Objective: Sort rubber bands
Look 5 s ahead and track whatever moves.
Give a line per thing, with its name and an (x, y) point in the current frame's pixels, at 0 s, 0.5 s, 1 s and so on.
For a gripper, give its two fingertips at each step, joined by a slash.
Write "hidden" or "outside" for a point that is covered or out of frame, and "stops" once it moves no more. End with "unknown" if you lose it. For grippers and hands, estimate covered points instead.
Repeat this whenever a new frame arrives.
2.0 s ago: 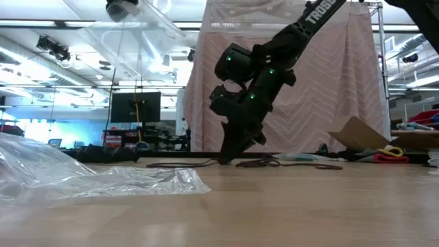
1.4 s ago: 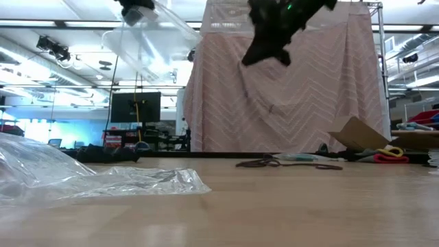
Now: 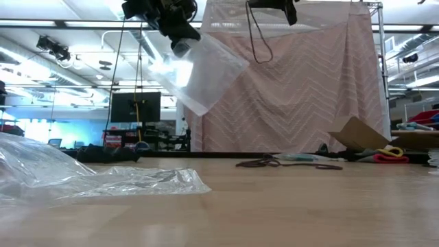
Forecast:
clear plastic zip bag: (198, 71) (205, 72) (213, 73) (222, 72) (230, 64) (235, 53) (235, 43) (229, 56) (208, 55) (203, 37) (203, 37)
dark rubber band: (259, 34) (252, 33) (242, 31) (247, 33) (247, 36) (246, 39) (242, 44) (232, 64) (210, 66) (209, 48) (209, 48)
robot's left gripper: (199, 37)/(199, 37) (204, 36)/(204, 36) (213, 39)/(213, 39) (217, 39)/(217, 39) (219, 42)/(219, 42) (227, 16)/(227, 16) (227, 10)/(227, 10) (220, 22)/(220, 22) (198, 24)/(198, 24) (195, 5)/(195, 5) (196, 6)/(196, 6)
robot's right gripper: (249, 5)/(249, 5) (248, 3)/(248, 3) (248, 2)/(248, 2) (249, 3)/(249, 3) (248, 2)/(248, 2) (254, 16)/(254, 16) (251, 22)/(251, 22) (249, 1)/(250, 11) (269, 53)/(272, 61) (263, 121)/(268, 127) (270, 160)/(275, 163)

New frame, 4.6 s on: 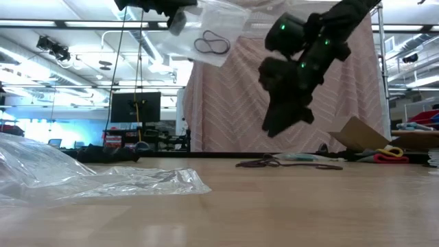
clear plastic zip bag: (204, 32) (203, 38) (201, 49) (200, 69) (209, 71) (216, 67) (220, 62) (226, 54) (225, 46) (225, 37) (224, 38)
dark rubber band: (212, 43) (208, 50) (205, 61) (206, 83) (214, 84) (221, 78) (224, 74) (229, 65) (232, 58) (235, 51) (234, 51)
dark rubber band: (303, 163) (301, 158) (289, 118) (278, 26) (260, 4) (231, 7) (244, 4) (248, 6) (248, 15) (248, 24) (237, 35)
robot's left gripper: (196, 3)/(196, 3) (195, 7)/(195, 7) (193, 14)/(193, 14) (194, 42)/(194, 42) (206, 30)/(206, 30) (204, 34)/(204, 34) (205, 32)/(205, 32) (208, 25)/(208, 25) (210, 17)/(210, 17) (211, 10)/(211, 10) (211, 10)/(211, 10)
robot's right gripper: (264, 132)/(269, 137) (271, 163)/(275, 165) (266, 91)/(266, 91) outside outside outside outside outside outside (242, 3)/(242, 3) outside/(242, 2)

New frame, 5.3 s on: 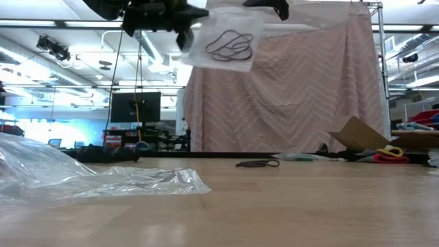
clear plastic zip bag: (223, 40) (192, 57) (174, 54) (174, 58) (174, 60) (175, 61) (178, 63) (193, 68) (202, 71) (205, 70) (209, 70)
dark rubber band: (232, 51) (198, 73) (181, 69) (179, 74) (179, 76) (180, 77) (183, 79) (198, 85) (206, 87) (209, 86) (213, 86)
dark rubber band: (229, 42) (195, 61) (178, 56) (176, 61) (176, 63) (177, 65) (180, 67) (194, 72) (202, 74) (205, 73) (209, 73)
dark rubber band: (257, 163) (257, 163) (257, 163) (257, 163) (253, 146) (248, 124) (243, 96) (236, 41) (232, 18) (231, 17) (229, 16)
robot's left gripper: (207, 14)/(207, 14) (185, 27)/(185, 27) (170, 22)/(170, 22) (169, 27)/(169, 27) (169, 28)/(169, 28) (169, 30)/(169, 30) (171, 29)/(171, 29) (186, 40)/(186, 40) (197, 37)/(197, 37) (197, 39)/(197, 39) (200, 35)/(200, 35)
robot's right gripper: outside/(244, 4) (250, 67)/(255, 73) (255, 138)/(260, 141) (263, 146)/(267, 149) (265, 158)/(270, 162) (261, 156)/(261, 156) (249, 59)/(249, 59) outside outside outside outside

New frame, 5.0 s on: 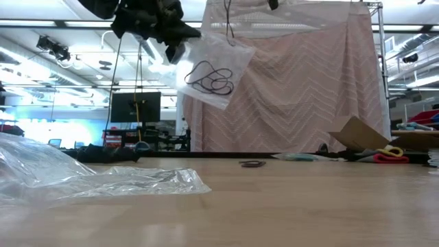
clear plastic zip bag: (209, 70) (223, 56) (223, 47) (222, 45) (219, 52) (192, 65) (189, 65) (189, 66) (187, 67) (183, 73) (180, 78)
dark rubber band: (213, 86) (226, 72) (228, 64) (225, 61) (224, 67) (197, 81) (193, 80) (192, 81) (191, 83) (186, 89) (182, 95)
dark rubber band: (209, 73) (219, 61) (222, 56) (219, 49) (217, 60) (191, 72) (187, 71) (187, 72) (185, 73) (180, 79) (176, 83)
dark rubber band: (229, 16) (233, 22) (230, 29) (227, 36) (226, 56) (204, 68) (199, 67) (199, 68) (198, 70) (193, 75) (189, 81)
robot's left gripper: (200, 35)/(200, 35) (206, 24)/(206, 24) (208, 17)/(208, 17) (207, 13)/(207, 13) (204, 24)/(204, 24) (184, 32)/(184, 32) (181, 33)/(181, 33) (181, 34)/(181, 34) (181, 35)/(181, 35) (179, 42)/(179, 42) (175, 45)/(175, 45)
robot's right gripper: outside outside (241, 10)/(241, 10) (237, 15)/(238, 17) outside/(237, 11) (258, 82)/(263, 90) (258, 157)/(266, 160) (267, 162)/(267, 162) (263, 75)/(264, 75) (267, 125)/(267, 125) (263, 156)/(271, 161)

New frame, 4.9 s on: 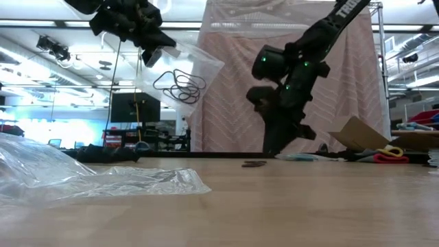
clear plastic zip bag: (180, 77) (179, 80) (178, 82) (178, 82) (184, 89) (196, 90) (209, 85) (223, 80) (223, 81) (227, 73) (228, 70)
dark rubber band: (182, 94) (181, 96) (180, 98) (180, 99) (185, 106) (198, 108) (212, 102) (227, 97) (226, 98) (232, 88) (234, 85)
dark rubber band: (176, 83) (176, 85) (176, 86) (176, 86) (181, 93) (192, 95) (206, 90) (220, 86) (219, 86) (226, 79) (228, 76)
dark rubber band: (189, 80) (189, 83) (189, 85) (189, 85) (194, 92) (206, 93) (220, 88) (234, 82) (233, 84) (238, 75) (239, 72)
dark rubber band: (254, 164) (253, 164) (253, 156) (256, 118) (247, 62) (242, 38) (241, 32) (241, 27) (241, 27) (246, 25) (248, 25)
robot's left gripper: (175, 44)/(175, 44) (175, 46)/(175, 46) (175, 48)/(175, 48) (175, 48)/(175, 48) (180, 56)/(180, 56) (196, 52)/(196, 52) (207, 55)/(207, 55) (213, 47)/(213, 47) (213, 48)/(213, 48) (215, 40)/(215, 40) (217, 37)/(217, 37)
robot's right gripper: (265, 153)/(270, 156) (251, 162)/(266, 169) (265, 165)/(265, 165) (257, 94)/(257, 94) (253, 35)/(253, 35) (251, 16)/(251, 16) (249, 11)/(249, 11) (248, 7)/(248, 7) stops

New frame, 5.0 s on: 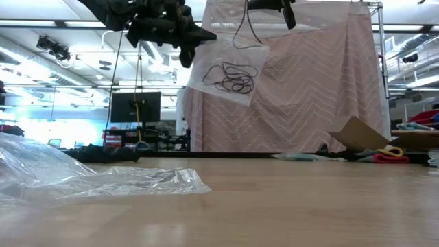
clear plastic zip bag: (228, 70) (230, 53) (231, 58) (231, 59) (231, 58) (231, 54) (224, 64) (229, 54) (229, 52) (230, 49) (226, 53)
dark rubber band: (234, 85) (241, 67) (237, 81) (236, 80) (235, 79) (237, 75) (226, 88) (233, 74) (234, 75) (235, 72) (230, 77)
dark rubber band: (228, 76) (235, 62) (231, 73) (230, 73) (229, 72) (230, 70) (218, 80) (224, 69) (226, 71) (227, 69) (223, 71)
dark rubber band: (239, 72) (244, 58) (242, 67) (239, 66) (239, 64) (240, 61) (228, 78) (236, 65) (236, 64) (237, 61) (233, 66)
dark rubber band: (248, 25) (251, 27) (245, 36) (240, 44) (238, 47) (237, 47) (226, 63) (229, 61) (228, 62) (227, 58) (224, 64)
robot's left gripper: (217, 37)/(217, 37) (219, 23)/(219, 23) (219, 29)/(219, 29) (219, 27)/(219, 27) (218, 27)/(218, 27) (217, 23)/(217, 23) (213, 28)/(213, 28) (214, 24)/(214, 24) (215, 20)/(215, 20) stops
robot's right gripper: (248, 7)/(248, 7) (247, 14)/(247, 14) (237, 15)/(237, 15) (250, 26)/(250, 26) (245, 22)/(246, 25) (235, 8)/(238, 22) (223, 17)/(226, 29) (221, 15)/(224, 26) (220, 16)/(223, 26) (217, 11)/(219, 21) (221, 15)/(222, 23)

